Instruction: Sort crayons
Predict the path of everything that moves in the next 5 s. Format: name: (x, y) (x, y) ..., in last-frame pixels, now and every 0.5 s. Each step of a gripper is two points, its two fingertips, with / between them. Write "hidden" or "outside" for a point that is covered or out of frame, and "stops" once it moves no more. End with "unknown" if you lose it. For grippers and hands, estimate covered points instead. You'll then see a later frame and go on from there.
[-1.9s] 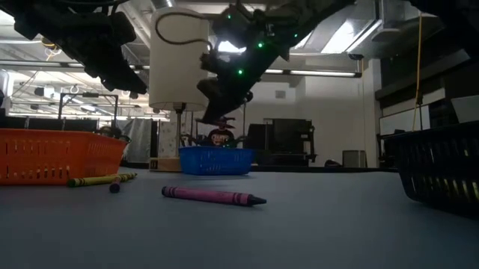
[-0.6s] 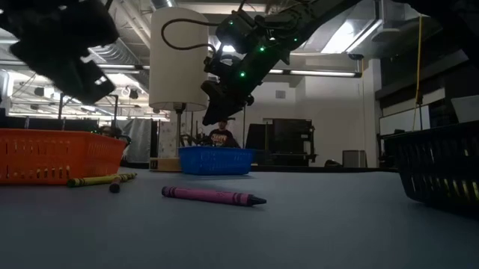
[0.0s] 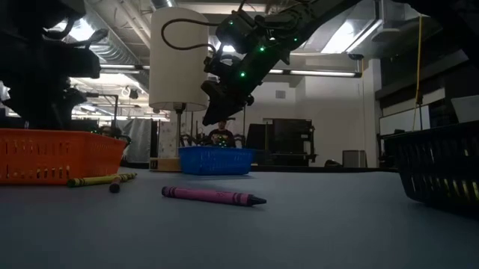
orange plastic basket: (55, 156) (58, 156) (62, 156) (64, 156) (64, 156) (64, 156) (64, 156) (65, 156) (67, 156) (73, 157) (75, 157)
robot's left gripper: (69, 144)/(62, 143) (79, 141)/(76, 143) (91, 137)/(92, 139) (113, 118)/(116, 119) (118, 71)/(118, 61) (27, 107)/(29, 94) (16, 151)/(26, 142) (69, 171)/(79, 165) (86, 168)/(96, 163) (82, 171)/(90, 169) (90, 168)/(98, 163)
robot's right gripper: (205, 123)/(211, 122) (205, 123)/(211, 122) (205, 123)/(211, 122) (205, 123)/(211, 122) (222, 124)/(227, 123) (232, 127)/(236, 127) stops

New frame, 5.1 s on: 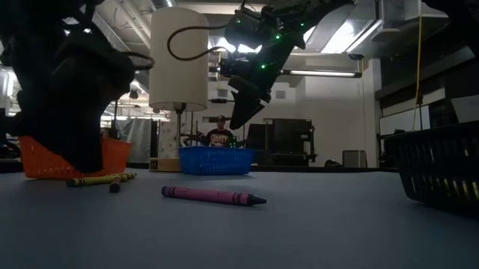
yellow-green crayon: (99, 180) (99, 180) (98, 172) (98, 165) (113, 148) (137, 127) (162, 105) (172, 93) (180, 84) (180, 84) (183, 93)
robot's left gripper: (90, 172)/(98, 168) (83, 189)/(91, 186) (81, 190)/(81, 190) (78, 177)/(78, 177) (96, 147)/(96, 146) (147, 109)/(148, 108) (153, 105)/(153, 104) (158, 98)/(158, 97) (168, 86)/(169, 85) stops
robot's right gripper: (231, 128)/(235, 127) (231, 128)/(235, 127) (231, 128)/(235, 127) (231, 128)/(235, 127) (227, 120)/(227, 125) (222, 84)/(216, 97) (205, 89)/(201, 97) (198, 78)/(191, 85) (198, 79)/(191, 86) (196, 81)/(194, 83) (197, 81)/(196, 82)

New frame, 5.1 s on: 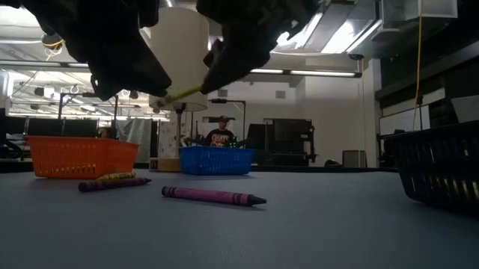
yellow-green crayon: (183, 95) (278, 125) (405, 100) (476, 74) hidden hidden hidden hidden hidden hidden hidden
purple crayon: (115, 184) (115, 184) (115, 184) (115, 184) (115, 184) (115, 184) (115, 184) (115, 184) (120, 185) (121, 185) (152, 158)
robot's left gripper: (167, 91)/(167, 82) (157, 100)/(155, 85) (157, 100)/(155, 85) (158, 99)/(156, 84) (157, 100)/(156, 84) (150, 110)/(149, 96) (129, 148)/(131, 140) (116, 186)/(118, 185) (115, 190)/(116, 190) (115, 190)/(115, 190) (127, 172)/(127, 172)
robot's right gripper: (203, 86)/(202, 87) (289, 110)/(286, 113) (420, 80)/(412, 85) outside outside outside outside outside outside outside outside

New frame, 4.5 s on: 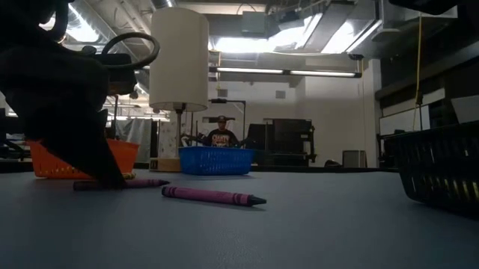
purple crayon: (121, 185) (152, 158) (181, 138) (209, 127) (218, 124) hidden hidden hidden hidden hidden hidden
robot's left gripper: (115, 190)/(115, 190) (127, 172)/(127, 172) (204, 126)/(204, 126) (226, 116)/(227, 116) (217, 126)/(217, 126) (213, 126)/(219, 126) (213, 127)/(219, 126) (210, 131)/(215, 131) stops
robot's right gripper: outside outside outside outside outside outside outside/(223, 10) (199, 98)/(212, 105) (190, 158)/(204, 157) (198, 203)/(210, 198) (200, 208)/(208, 205)

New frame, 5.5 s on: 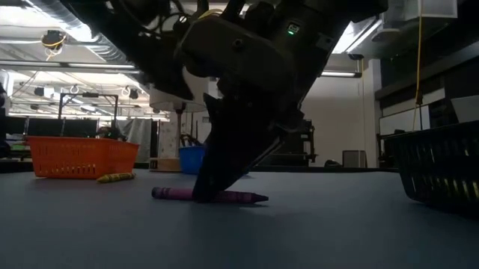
purple crayon with pink wrapper: (210, 196) (198, 162) (201, 112) (210, 116) (219, 119) (222, 120) hidden hidden hidden hidden hidden
robot's left gripper: (191, 98)/(194, 98) (144, 103)/(146, 102) (141, 103)/(142, 102) (141, 103)/(142, 102) (141, 103)/(142, 102) (141, 103)/(142, 102) (141, 103)/(142, 102) (137, 102)/(138, 98) (82, 77)/(80, 66) (55, 82)/(56, 72) (62, 123)/(65, 115)
robot's right gripper: (202, 206)/(204, 206) (193, 166)/(194, 166) (197, 115)/(198, 114) (216, 122)/(216, 121) (224, 125)/(224, 124) (222, 128)/(224, 122) (208, 126)/(214, 128) (187, 114)/(197, 120) (194, 115)/(202, 121) (223, 130)/(230, 128) (258, 134)/(261, 127)

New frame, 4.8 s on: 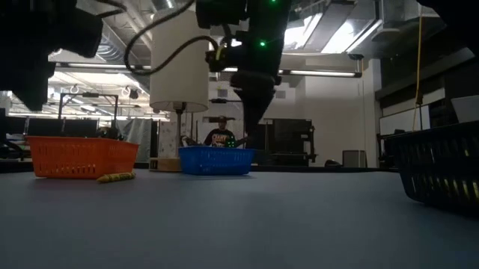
yellow crayon: (117, 178) (117, 178) (117, 178) (117, 178) (117, 178) (117, 178) (117, 178) (118, 178) (121, 177) (124, 177) (125, 171)
robot's left gripper: (37, 108)/(38, 99) (85, 145)/(90, 140) (104, 167)/(110, 166) (112, 167)/(119, 166) (99, 174)/(106, 173) (108, 164)/(115, 162) (102, 180)/(109, 178) (110, 178)/(117, 177) (106, 184)/(113, 184) (108, 184)/(109, 184) (108, 181)/(109, 181)
robot's right gripper: (246, 133)/(250, 127) (260, 134)/(262, 127) (260, 133)/(262, 126) (259, 133)/(261, 126) (259, 133)/(261, 126) (259, 133)/(261, 126) (258, 133)/(261, 126) stops

